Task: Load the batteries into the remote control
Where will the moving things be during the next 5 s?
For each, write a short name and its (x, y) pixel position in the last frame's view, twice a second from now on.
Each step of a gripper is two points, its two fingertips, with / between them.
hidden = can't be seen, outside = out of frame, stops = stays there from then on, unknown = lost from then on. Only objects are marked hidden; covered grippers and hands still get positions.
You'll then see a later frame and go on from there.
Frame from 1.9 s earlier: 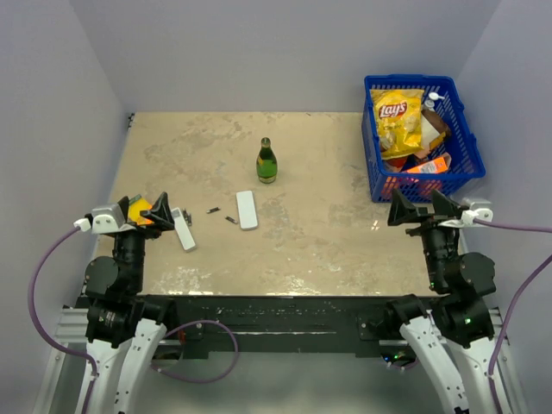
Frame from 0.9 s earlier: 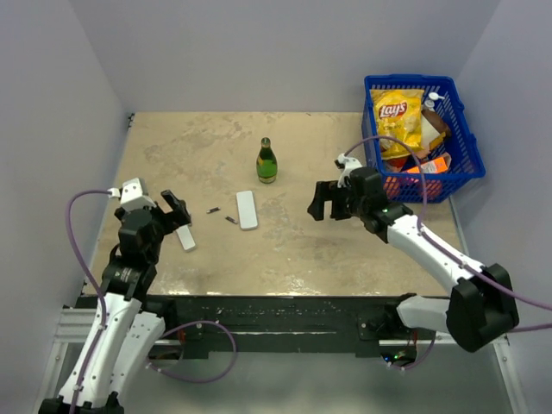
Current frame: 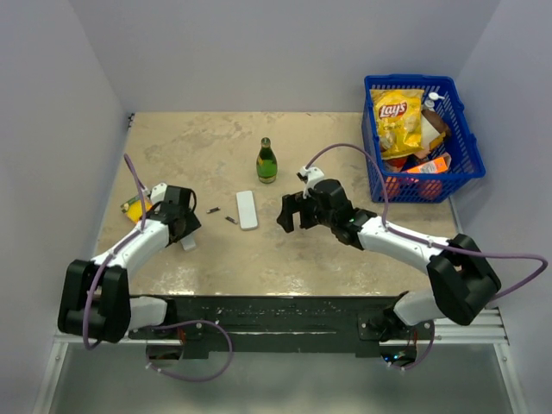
slim white remote control: (183, 229) (183, 229) (186, 228) (198, 223) (231, 214) (257, 207) (259, 206) (261, 201) (259, 194) (257, 195) (251, 199)
small white battery cover: (187, 241) (188, 241) (191, 240) (199, 235) hidden hidden hidden (270, 219) (270, 213) (269, 213) (264, 215)
robot's left gripper: (171, 237)/(190, 226) (174, 235)/(188, 227) (180, 238)/(190, 232) (195, 226)/(205, 220) (243, 221)/(253, 216) (255, 218)/(265, 212) (256, 218)/(266, 213) (220, 199)/(245, 193) (229, 175)/(253, 186) (247, 170)/(258, 184) (251, 174)/(259, 181)
robot's right gripper: (278, 220)/(301, 210) (278, 220)/(302, 210) (279, 219)/(302, 209) (275, 220)/(296, 211) (255, 234)/(271, 224) (255, 233)/(268, 230) (260, 228)/(263, 227) (266, 223)/(268, 222) (268, 215)/(269, 213) (270, 215)/(270, 213) (264, 218)/(263, 217)

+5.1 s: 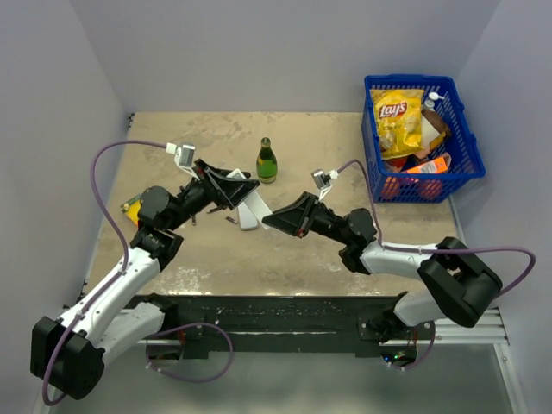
slim white remote control: (250, 199) (247, 199) (244, 199) (241, 198) (239, 207) (236, 204) (233, 202) (230, 201) (232, 196) (240, 198) (241, 204)
small white battery cover: (263, 215) (259, 214) (256, 214) (252, 213) (251, 220) (248, 216) (246, 214) (244, 212) (246, 208) (252, 212) (253, 219)
robot's left gripper: (250, 174)/(258, 180) (243, 172)/(252, 178) (244, 173)/(247, 174) (240, 171)/(243, 173) (233, 185)/(235, 186) (229, 181)/(232, 182) (229, 181)/(232, 181) (224, 181)/(227, 182) (217, 181)/(220, 180) (233, 180)/(236, 178) (238, 181)/(241, 179)
robot's right gripper: (263, 218)/(263, 217) (256, 215)/(256, 215) (256, 216)/(254, 215) (260, 205)/(262, 199) (248, 206)/(261, 203) (244, 212)/(258, 210) (244, 209)/(256, 208) (244, 208)/(253, 208) (249, 213)/(263, 210) (260, 236)/(275, 204) (250, 250)/(255, 216)

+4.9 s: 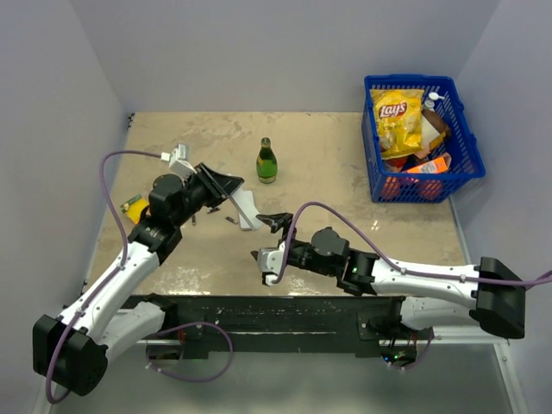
slim white remote control: (241, 204) (241, 203) (243, 205) (246, 208) (245, 210) (233, 193) (226, 185) (203, 192) (178, 198) (179, 202) (180, 206)
small white battery cover: (253, 219) (253, 218) (256, 219) (260, 221) (260, 222) (253, 235) (234, 227) (227, 235) stops
robot's left gripper: (238, 181)/(241, 179) (237, 182)/(240, 179) (239, 186)/(241, 182) (239, 190)/(241, 186) (237, 195)/(238, 190) (227, 189)/(229, 185) (215, 169)/(217, 165) (194, 175)/(199, 173) (163, 180)/(169, 179) (166, 188)/(172, 186) (169, 190)/(175, 188)
robot's right gripper: (251, 251)/(255, 217) (246, 239)/(252, 210) (243, 238)/(248, 213) (251, 224)/(253, 219) (252, 228)/(254, 222) (256, 233)/(258, 227) (261, 246)/(264, 236) (258, 229)/(269, 217) (229, 221)/(234, 215) (234, 226)/(238, 221) (234, 225)/(237, 220)

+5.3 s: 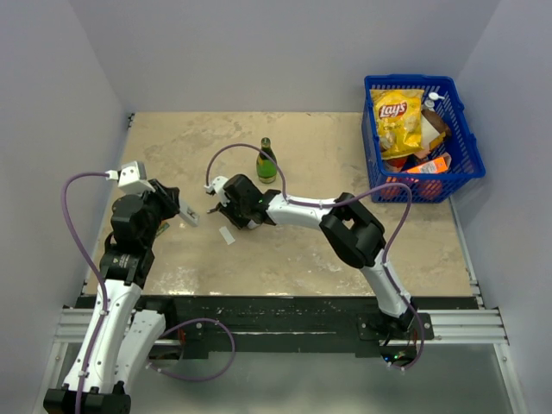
slim white remote control: (181, 208) (201, 209) (221, 211) (225, 212) (225, 211) (225, 212) (225, 213) (227, 213) (228, 214) (230, 211) (231, 208)
small black battery: hidden hidden (258, 203) (243, 214) (235, 220) (235, 221) (235, 223) hidden hidden hidden hidden
robot's left gripper: (169, 190)/(175, 188) (188, 187)/(194, 187) (216, 192)/(219, 193) (220, 191)/(222, 193) (218, 192)/(221, 193) (217, 194)/(220, 195) (217, 195)/(220, 195) (220, 197)/(223, 197) (222, 197)/(225, 197) (226, 194)/(229, 194) (225, 192)/(229, 192)
robot's right gripper: (233, 221)/(236, 217) (248, 223)/(249, 223) (262, 205)/(262, 204) (250, 224)/(250, 224) (246, 227)/(247, 227) (246, 224)/(246, 224) (245, 225)/(245, 224) (245, 224)/(245, 224) (244, 224)/(244, 224) (247, 220)/(248, 219) (247, 217)/(248, 216)

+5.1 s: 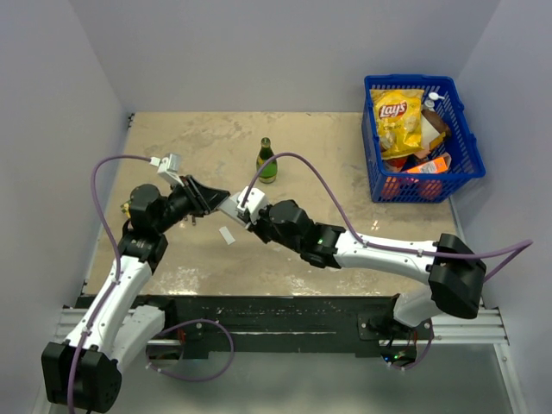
slim white remote control: (231, 208) (232, 210) (233, 209) (235, 215) (234, 220) (230, 223) (231, 225) stops
small black battery: hidden hidden hidden hidden (293, 254) (307, 260) hidden hidden (356, 262) (367, 260) (363, 260)
robot's left gripper: (225, 193)/(229, 193) (226, 197)/(230, 197) (227, 194)/(230, 195) (227, 197)/(230, 196) (227, 203)/(230, 202) (222, 210)/(226, 208) (224, 211)/(228, 211) stops
robot's right gripper: (248, 217)/(248, 217) (248, 220)/(249, 219) (247, 217)/(248, 216) (248, 219)/(251, 215) (249, 216)/(255, 209) (274, 227)/(297, 212) (307, 262)/(323, 260) (318, 266)/(331, 267) (338, 245)/(359, 251) (350, 247)/(371, 258) (350, 252)/(365, 260)

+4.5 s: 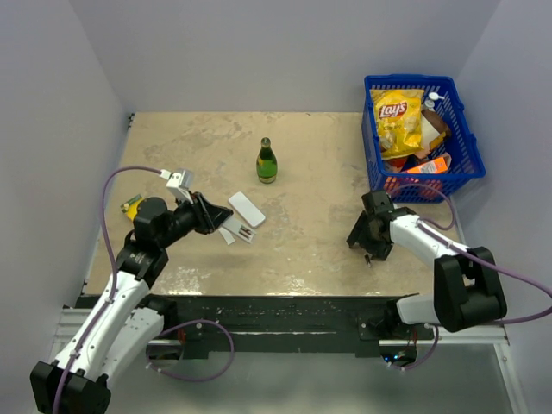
slim white remote control: (234, 225) (234, 227) (233, 226) (231, 226) (228, 225) (229, 227) (229, 227) (230, 228) (237, 232) (242, 235) (243, 235)
small black battery: (368, 260) (362, 260) (353, 262) hidden hidden hidden hidden hidden hidden (255, 238) hidden
robot's left gripper: (227, 209)/(231, 210) (227, 211)/(232, 212) (226, 210)/(231, 211) (225, 211)/(230, 212) (222, 210)/(227, 211) (224, 211)/(228, 212) (224, 211)/(229, 212) (225, 212)/(229, 213) (229, 220)/(233, 220) (235, 220)/(238, 221) (237, 221)/(240, 221)
robot's right gripper: (351, 247)/(370, 257) (350, 253)/(364, 260) (351, 261)/(352, 261) (299, 237)/(300, 237) (288, 234)/(297, 229) (290, 236)/(299, 231) (293, 238)/(300, 235) (295, 238)/(297, 238) (293, 245)/(295, 243) (270, 249)/(271, 247) (268, 247)/(270, 246)

